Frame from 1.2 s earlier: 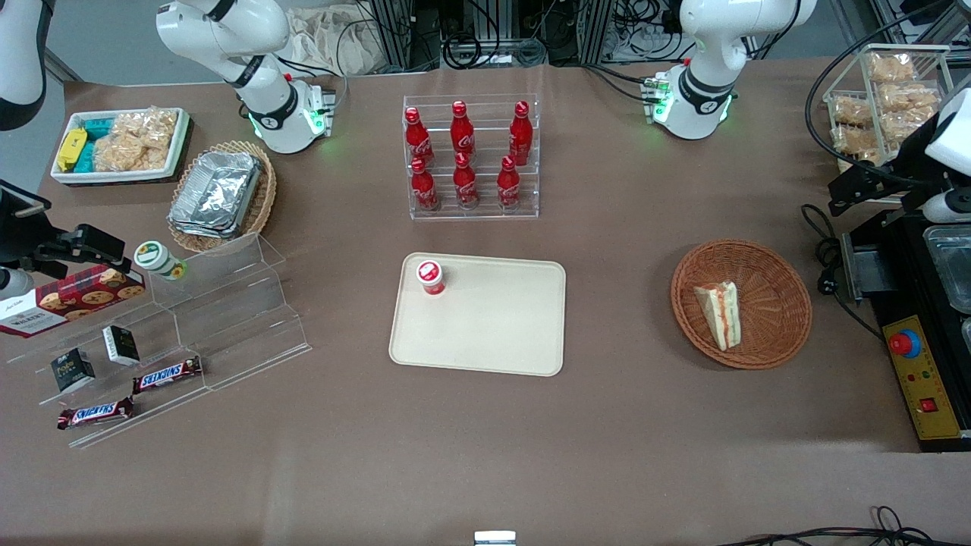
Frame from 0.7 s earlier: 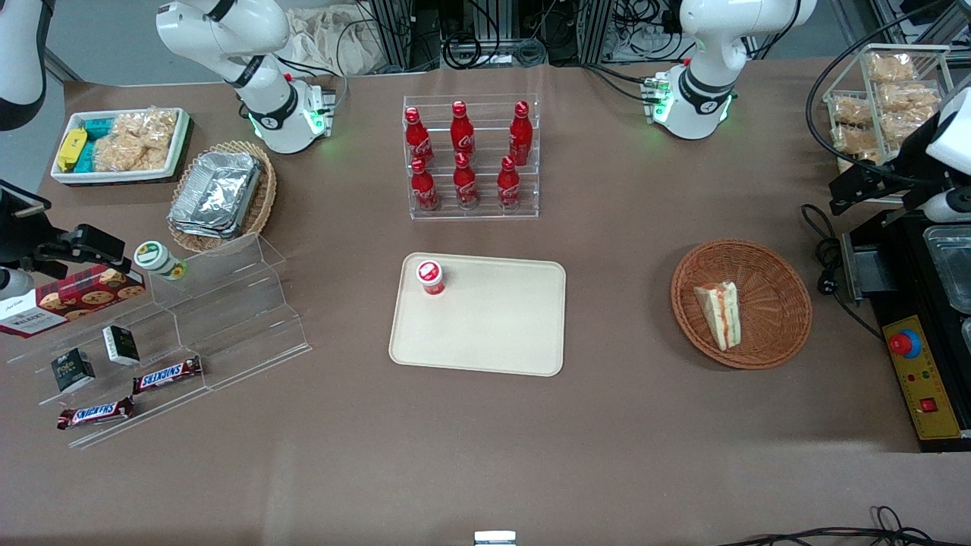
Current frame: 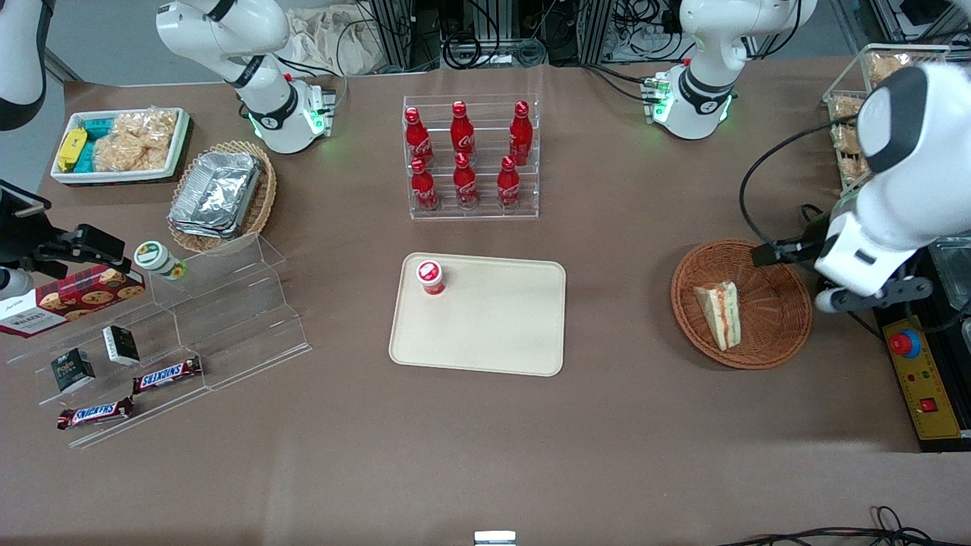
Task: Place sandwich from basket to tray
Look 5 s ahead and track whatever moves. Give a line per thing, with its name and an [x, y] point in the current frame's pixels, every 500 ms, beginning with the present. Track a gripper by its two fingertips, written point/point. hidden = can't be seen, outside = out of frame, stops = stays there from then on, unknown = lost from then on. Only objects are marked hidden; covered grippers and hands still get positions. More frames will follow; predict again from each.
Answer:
wrapped triangular sandwich: [719, 314] [719, 314] [719, 314] [730, 311] [756, 305] [782, 298] [709, 285] [620, 271] hidden hidden hidden
right gripper: [812, 302]/[845, 302] [772, 308]/[802, 307] [733, 314]/[759, 311] [721, 315]/[746, 311] [746, 309]/[774, 304] [772, 304]/[802, 297] [698, 292]/[728, 286] [608, 279]/[637, 275] [530, 318]/[553, 315] [517, 326]/[538, 322] [537, 330]/[562, 325]

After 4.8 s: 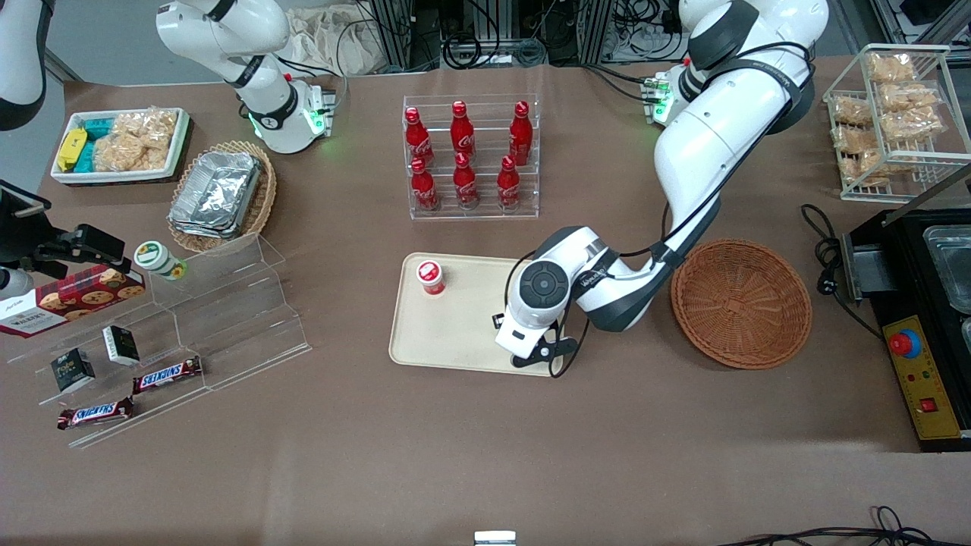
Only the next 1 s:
right gripper: [516, 328]/[536, 322] [564, 334]/[596, 329] [728, 329]/[763, 329]

